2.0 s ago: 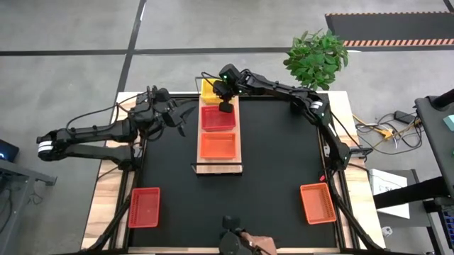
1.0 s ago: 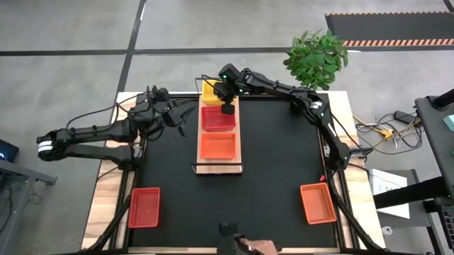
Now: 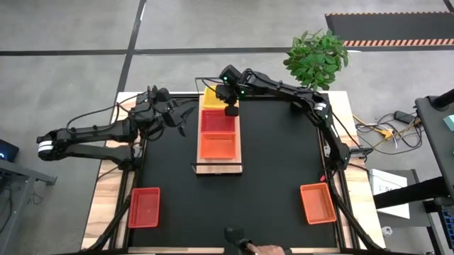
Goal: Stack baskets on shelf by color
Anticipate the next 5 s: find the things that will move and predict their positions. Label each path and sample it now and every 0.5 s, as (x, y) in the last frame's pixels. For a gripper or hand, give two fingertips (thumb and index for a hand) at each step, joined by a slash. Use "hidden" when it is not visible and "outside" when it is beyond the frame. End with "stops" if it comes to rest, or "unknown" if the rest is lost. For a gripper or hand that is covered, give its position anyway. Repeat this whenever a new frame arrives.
left gripper: (196, 107)/(192, 100) (194, 109)/(192, 103) (196, 108)/(195, 105) (201, 106)/(200, 104) (199, 106)/(198, 104) (198, 106)/(197, 104) (194, 109)/(193, 108) (187, 116)/(187, 115) (183, 116)/(183, 115) stops
right gripper: (223, 105)/(224, 99) (231, 103)/(233, 96) (234, 101)/(235, 97) (234, 101)/(235, 98) (234, 100)/(234, 97) (233, 100)/(234, 97) (235, 104)/(235, 101) (237, 141)/(237, 137) (260, 195)/(256, 189) (282, 206)/(275, 202) (302, 206)/(292, 205)
human hand: (247, 244)/(255, 252) outside (269, 240)/(274, 250) (266, 236)/(272, 248) (266, 236)/(272, 248) (266, 235)/(272, 247) outside outside outside outside outside

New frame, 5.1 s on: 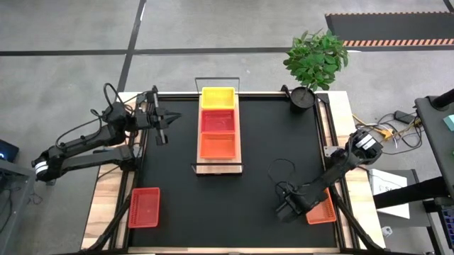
orange plastic basket: (318, 203) (315, 199) (302, 173) (277, 143) (249, 113) (233, 125) (224, 132) (227, 136) (221, 139) (219, 142) (219, 143)
right gripper: (306, 206)/(296, 205) (305, 205)/(301, 204) (291, 180)/(289, 178) (267, 151)/(266, 149) (242, 123)/(242, 120) (231, 135)/(231, 132) (225, 142)/(226, 139) (226, 145)/(227, 142) (223, 146)/(224, 142) stops

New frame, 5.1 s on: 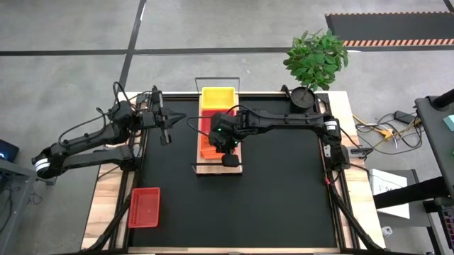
left gripper: (187, 115)/(187, 114) (187, 115)/(187, 114) (187, 115)/(187, 114) (187, 116)/(187, 114) (188, 116)/(188, 115) (190, 118)/(190, 117) (192, 131)/(192, 130) (190, 161)/(190, 159) (166, 195)/(171, 190) (156, 203)/(167, 202) (154, 203)/(162, 205)
right gripper: (222, 146)/(223, 143) (219, 147)/(220, 144) (217, 148)/(217, 145) (218, 148)/(218, 146) (222, 147)/(222, 145) (229, 145)/(229, 143) (247, 140)/(247, 138) (253, 141)/(253, 140) (253, 136)/(253, 135) stops

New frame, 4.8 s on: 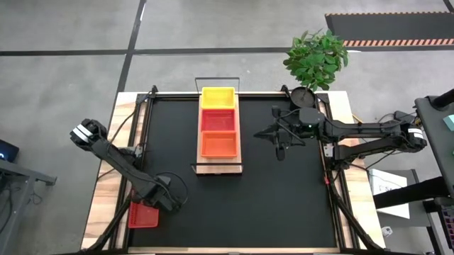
red plastic basket: (144, 208) (145, 205) (162, 212) (198, 172) (214, 119) stops
left gripper: (152, 203)/(165, 205) (155, 205)/(158, 205) (165, 215)/(167, 214) (194, 186)/(195, 183) (214, 130)/(214, 127) (219, 127)/(219, 125) (218, 128)/(218, 125) (217, 129)/(217, 126) (216, 130)/(216, 125) (214, 132)/(214, 124) (211, 131)/(211, 122)
right gripper: (253, 136)/(253, 135) (253, 136)/(253, 135) (253, 136)/(253, 135) (253, 136)/(253, 135) (260, 136)/(260, 135) (266, 140)/(266, 138) (266, 140)/(266, 138) (265, 140)/(265, 138) (265, 140)/(265, 138) (264, 140)/(264, 138) (261, 139)/(261, 138)

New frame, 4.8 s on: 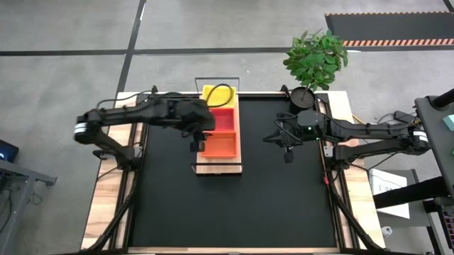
left gripper: (212, 134)/(212, 124) (209, 126)/(209, 119) (205, 119)/(206, 115) (203, 112)/(203, 110) (200, 127)/(200, 125) (193, 137)/(193, 135) (182, 135)/(182, 134) (185, 136)/(185, 135) (189, 140)/(189, 138) (192, 144)/(192, 142) (193, 149)/(193, 147)
right gripper: (262, 140)/(262, 139) (260, 137)/(260, 136) (257, 134)/(257, 133) (257, 131)/(257, 130) (263, 137)/(263, 136) (278, 140)/(278, 139) (297, 137)/(297, 136) (290, 140)/(290, 139) (290, 138)/(290, 137) (290, 136)/(290, 134) (290, 132)/(291, 130)

